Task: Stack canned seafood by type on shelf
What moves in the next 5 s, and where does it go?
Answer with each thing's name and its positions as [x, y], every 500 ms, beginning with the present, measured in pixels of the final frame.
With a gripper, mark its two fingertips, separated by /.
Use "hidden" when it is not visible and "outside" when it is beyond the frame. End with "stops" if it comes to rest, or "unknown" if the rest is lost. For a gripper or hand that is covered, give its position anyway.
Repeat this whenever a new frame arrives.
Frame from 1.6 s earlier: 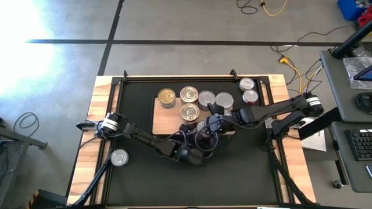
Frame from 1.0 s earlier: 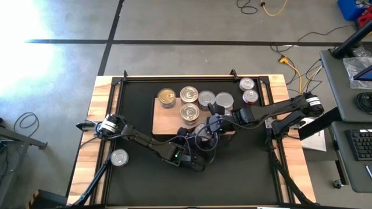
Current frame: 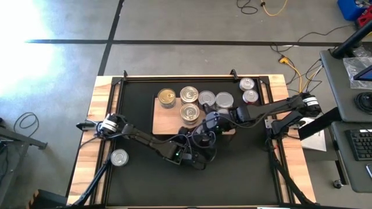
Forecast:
right gripper: [198, 127]/[208, 136] [198, 126]/[208, 136] [198, 126]/[208, 136] [200, 125]/[210, 135] [201, 125]/[210, 134] [201, 123]/[210, 132] [204, 122]/[211, 129] [206, 123]/[211, 129] stops

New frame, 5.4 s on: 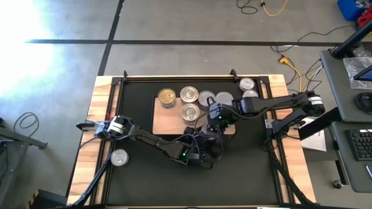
small silver pull-tab can: [208, 132] [208, 132] [208, 131] [208, 130] [207, 130] [206, 129] [205, 128] [205, 127] [206, 125] stops

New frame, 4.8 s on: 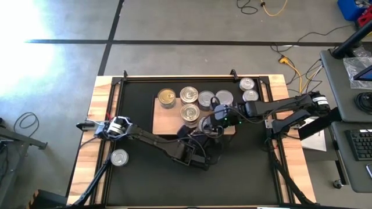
left gripper: [200, 129]/[215, 135] [200, 137]/[215, 144] [196, 146]/[210, 155] [191, 156]/[203, 167] [181, 156]/[194, 168] [166, 148]/[179, 161] [163, 146]/[175, 158] [161, 146]/[174, 158] [160, 146]/[173, 158] [160, 149]/[172, 163] [165, 154]/[174, 171]
right gripper: [215, 120]/[219, 124] [214, 118]/[217, 122] [213, 115]/[215, 119] [212, 111]/[214, 115] [205, 105]/[207, 108] [194, 98]/[195, 102] [194, 102]/[196, 106] [198, 108]/[200, 111] [201, 113]/[204, 117] [207, 114]/[210, 118] [218, 114]/[220, 118]

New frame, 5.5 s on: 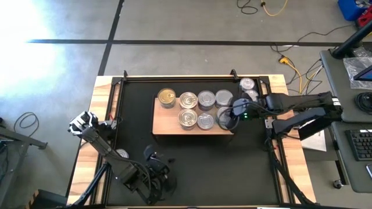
red-labelled can with silver lid: [250, 98] [250, 98] [250, 98] [250, 98] [250, 98] [250, 98] [250, 102] [249, 117] [245, 134] [235, 154] [226, 183]
left gripper: [173, 160]/[177, 181] [173, 163]/[177, 182] [177, 161]/[179, 181] [174, 139]/[180, 160] [155, 115]/[163, 140] [133, 98]/[137, 119] [128, 90]/[128, 106] [131, 92]/[131, 98] [130, 96]/[129, 98] [140, 105]/[139, 107] [138, 132]/[138, 135]
right gripper: [230, 114]/[233, 118] [231, 114]/[234, 118] [252, 107]/[255, 114] [253, 94]/[259, 105] [245, 93]/[256, 103] [244, 95]/[256, 102] [244, 98]/[256, 107] [245, 111]/[250, 125] [240, 128]/[247, 142] [233, 147]/[238, 163] [221, 176]/[230, 190]

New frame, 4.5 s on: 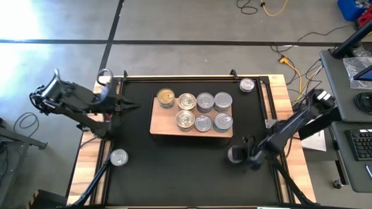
red-labelled can with silver lid: [235, 154] [226, 183] [206, 182] [206, 182] [199, 178] [188, 170] [186, 168] [190, 167] [194, 167] stops
left gripper: [140, 105]/[139, 107] [138, 132]/[138, 135] [137, 175]/[135, 178] [146, 174]/[145, 177] [152, 168]/[151, 170] [155, 160]/[154, 164] [155, 166]/[154, 169] [153, 174]/[152, 179] [156, 178]/[153, 186] [174, 166]/[169, 182] [185, 160]/[181, 178]
right gripper: [233, 147]/[238, 163] [221, 176]/[230, 190] [212, 176]/[204, 192] [217, 181]/[207, 193] [210, 178]/[200, 190] [202, 178]/[191, 184] [195, 165]/[181, 175] [198, 165]/[183, 174] [204, 170]/[188, 177] [209, 177]/[195, 185] [206, 172]/[194, 182]

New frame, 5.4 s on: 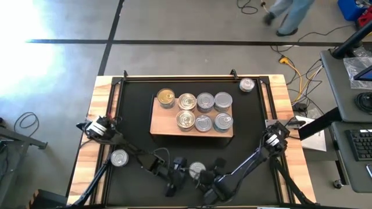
left gripper: [191, 167]/[185, 184] [194, 160]/[189, 178] [194, 155]/[190, 176] [199, 163]/[194, 181] [198, 163]/[192, 181] [197, 163]/[192, 181] [196, 164]/[191, 182] [196, 164]/[191, 182] [195, 162]/[188, 181] [193, 153]/[189, 175] [193, 154]/[189, 176]
right gripper: [206, 167]/[194, 180] [211, 174]/[202, 186] [211, 172]/[201, 185] [206, 166]/[196, 181] [209, 167]/[200, 182] [219, 178]/[210, 191] [218, 177]/[210, 190] [211, 176]/[205, 191] [206, 175]/[198, 192] [205, 170]/[194, 184] [205, 170]/[194, 184]

